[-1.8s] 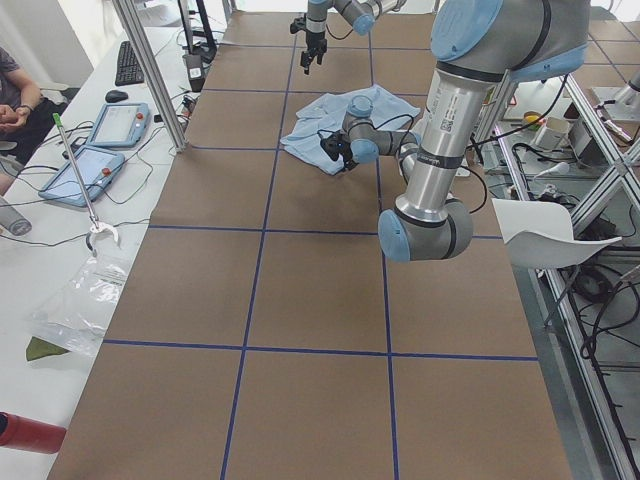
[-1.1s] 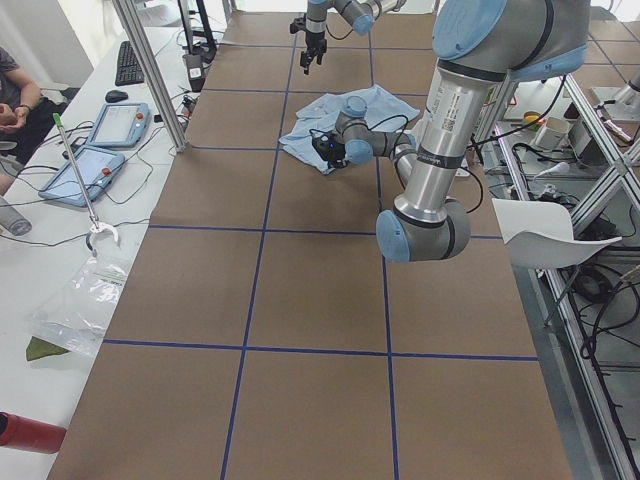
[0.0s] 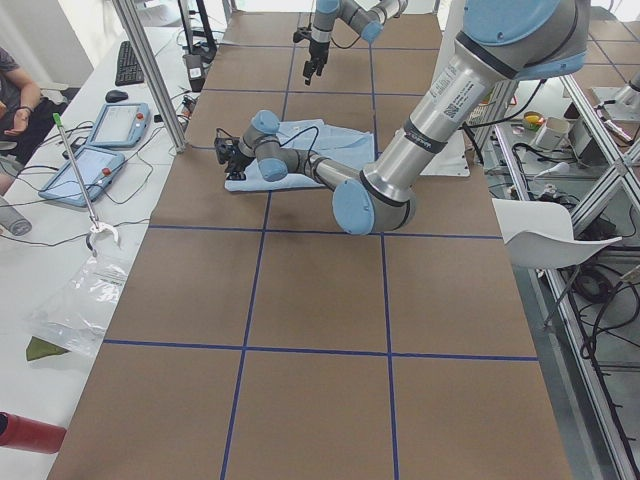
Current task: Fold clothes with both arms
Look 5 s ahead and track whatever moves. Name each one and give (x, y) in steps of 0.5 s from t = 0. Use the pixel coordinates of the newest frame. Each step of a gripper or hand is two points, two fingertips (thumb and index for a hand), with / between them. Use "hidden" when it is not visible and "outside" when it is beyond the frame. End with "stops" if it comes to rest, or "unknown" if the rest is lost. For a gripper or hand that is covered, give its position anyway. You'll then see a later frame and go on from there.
person's left hand: (12, 128)/(6, 133) (15, 130)/(10, 136) (15, 131)/(11, 137) (16, 132)/(12, 139) (15, 128)/(9, 134) (13, 123)/(7, 129) (7, 134)/(3, 142) (2, 143)/(1, 152) outside outside outside
person's right hand: (4, 106)/(7, 112) (7, 106)/(12, 113) (5, 106)/(9, 113) (3, 107)/(6, 113) (6, 106)/(10, 113) (9, 105)/(15, 113) (12, 92)/(19, 99) (13, 84)/(20, 90) (12, 87)/(18, 91) stops
robot's left gripper: (231, 177)/(231, 176) (239, 174)/(236, 155) (255, 181)/(253, 161) (257, 187)/(256, 166) (258, 188)/(256, 168) (258, 190)/(256, 169) (259, 185)/(257, 164) (259, 181)/(257, 160) (260, 179)/(258, 157) stops
robot's right gripper: (307, 82)/(318, 74) (324, 106)/(331, 96) (344, 128)/(342, 114) (348, 140)/(341, 125) (355, 143)/(345, 128) (354, 141)/(343, 125) (351, 124)/(341, 109) (352, 118)/(343, 102) (354, 125)/(354, 110) (360, 132)/(371, 125) (359, 134)/(373, 131)

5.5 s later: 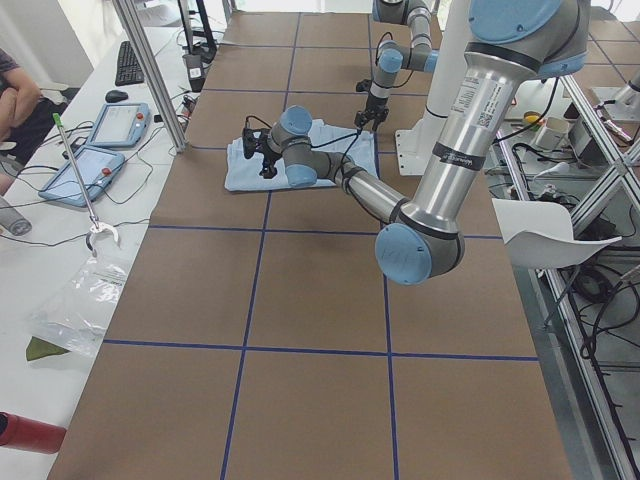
robot's left gripper: (261, 174)/(259, 152) (261, 174)/(259, 153) (261, 174)/(259, 152) (262, 174)/(260, 152) (263, 173)/(261, 152) (282, 166)/(276, 146) (345, 168)/(333, 151) (377, 180)/(363, 167) (383, 182)/(370, 171) (375, 177)/(374, 176) (375, 162)/(375, 162)
robot's right gripper: (359, 134)/(373, 131) (360, 135)/(374, 132) (361, 136)/(373, 133) (364, 137)/(370, 135) (366, 135)/(366, 135) (367, 131)/(368, 131) (370, 130)/(370, 130) (371, 129)/(371, 129) (371, 129)/(371, 129) (370, 129)/(370, 129) (370, 124)/(370, 124)

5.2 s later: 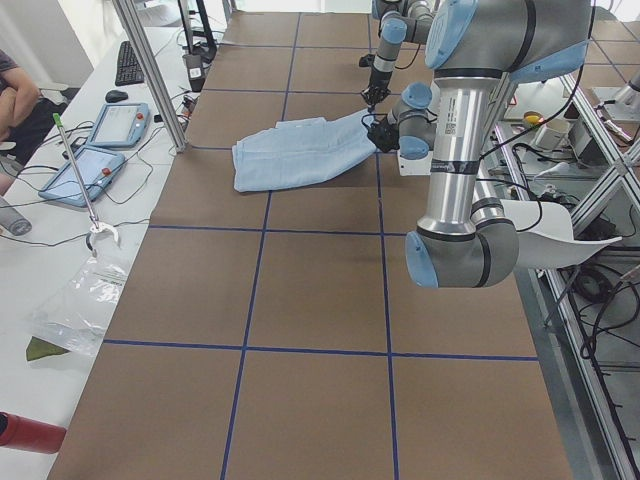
light blue shirt: (302, 153) (296, 155) (290, 156) (283, 158) (278, 159) stops
person's right hand: (10, 89)/(16, 90) (10, 89)/(16, 90) (9, 89)/(15, 90) (9, 89)/(15, 90) (8, 88)/(14, 89) (6, 85)/(13, 87) (13, 85)/(21, 90) (22, 87)/(31, 94) (30, 88)/(40, 97) stops
robot's left gripper: (377, 148)/(376, 148) (365, 131)/(365, 131) (330, 131)/(330, 131) (294, 145)/(294, 145) (259, 161)/(259, 161) (245, 173)/(245, 173) (241, 184)/(237, 175) (237, 187)/(231, 171) (253, 187)/(253, 164) (246, 222)/(258, 199) (248, 277)/(265, 252)
robot's right gripper: (370, 115)/(370, 115) (355, 98)/(355, 98) (318, 101)/(319, 101) (285, 113)/(285, 113) (259, 121)/(259, 121) (250, 127)/(250, 127) (242, 129)/(243, 129) (223, 118)/(238, 116) (231, 96)/(245, 89) (252, 53)/(258, 44) (277, 19)/(278, 9)

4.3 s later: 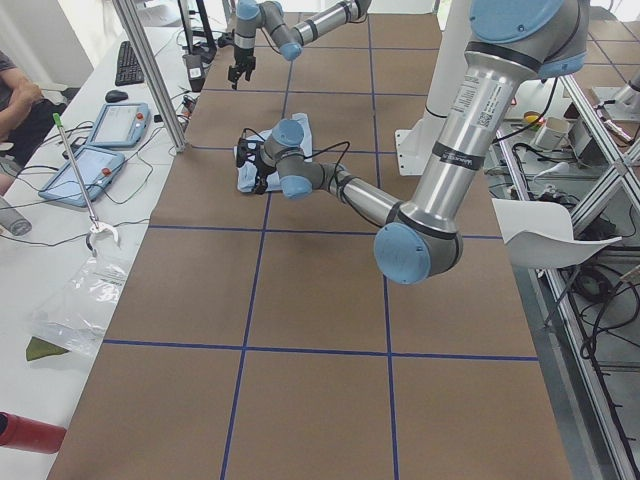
person's right hand: (30, 88)/(40, 97) (31, 89)/(41, 97) (33, 91)/(42, 98) (33, 92)/(42, 98) (34, 93)/(43, 99) (34, 93)/(43, 99) (35, 95)/(44, 101) (37, 104)/(46, 111) (39, 111)/(47, 118) (37, 115)/(46, 122) (34, 122)/(43, 130)
robot's left gripper: (252, 199)/(258, 176) (243, 251)/(259, 227) (251, 293)/(269, 267) (256, 291)/(273, 263) (276, 281)/(291, 251) (282, 281)/(296, 251) (283, 283)/(297, 253) (283, 296)/(296, 265) (284, 310)/(295, 276) (280, 315)/(290, 280) (278, 326)/(288, 291)
robot's right gripper: (242, 75)/(252, 66) (263, 34)/(267, 24) (291, 13)/(290, 3) (306, 10)/(304, 0) (312, 13)/(311, 4) (313, 16)/(313, 6) (306, 16)/(305, 6) (305, 16)/(304, 6) (312, 17)/(312, 7) stops

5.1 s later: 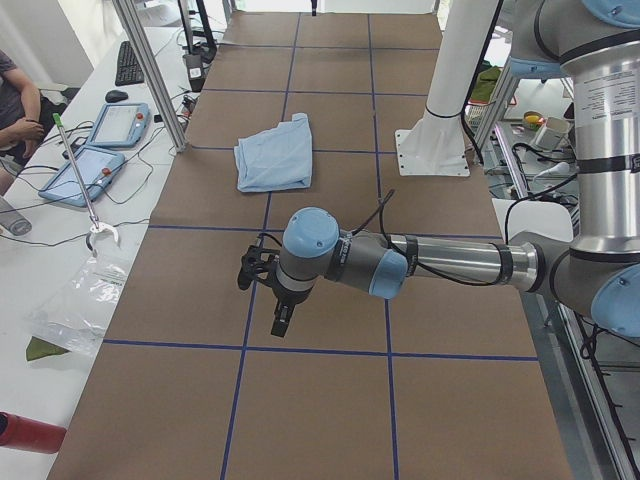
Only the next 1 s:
person's left hand: (24, 149)/(25, 158) (33, 128)/(37, 138) (41, 108)/(49, 117)
person's right hand: (34, 123)/(43, 131) (31, 114)/(40, 120) (28, 104)/(37, 110)

